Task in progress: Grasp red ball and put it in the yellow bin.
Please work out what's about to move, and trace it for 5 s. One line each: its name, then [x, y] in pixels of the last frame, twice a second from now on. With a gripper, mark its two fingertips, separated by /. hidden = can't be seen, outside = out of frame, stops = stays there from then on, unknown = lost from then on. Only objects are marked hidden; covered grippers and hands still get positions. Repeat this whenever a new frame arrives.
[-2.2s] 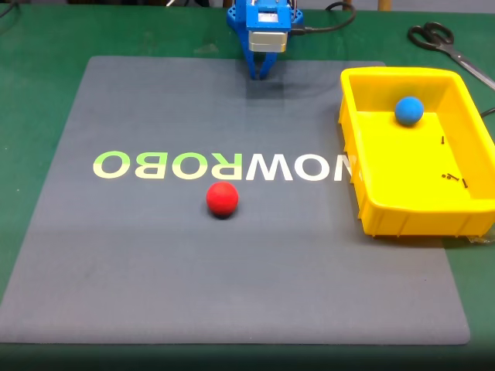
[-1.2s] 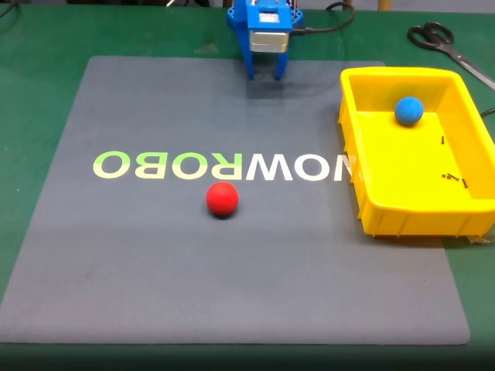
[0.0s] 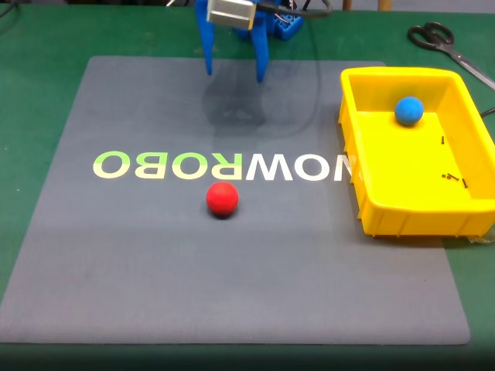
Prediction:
red ball: [222, 199] [222, 199] [222, 199] [222, 199] [222, 198] [224, 190] [262, 145] [397, 82] [424, 81] [441, 100] [439, 146]
blue gripper: [210, 74]/[260, 81] [188, 122]/[241, 128] [188, 162]/[241, 168] [193, 196]/[245, 202] [202, 206]/[239, 209] [209, 207]/[235, 209] [246, 166]/[276, 166] [387, 101]/[417, 97] [418, 95]/[451, 86] [439, 91]/[478, 77] [423, 77]/[471, 60]

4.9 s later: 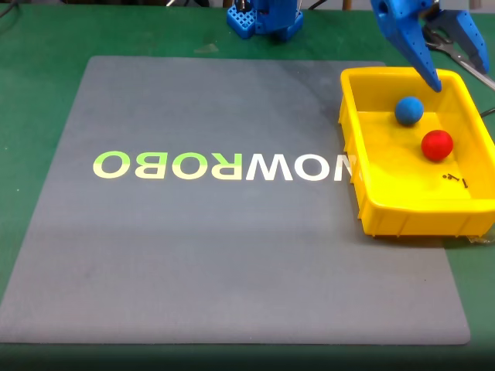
blue gripper: [439, 91]/[486, 73] [381, 37]/[430, 23] outside outside [255, 46]/[262, 46] [255, 60]/[263, 60] [255, 74]/[263, 74] stops

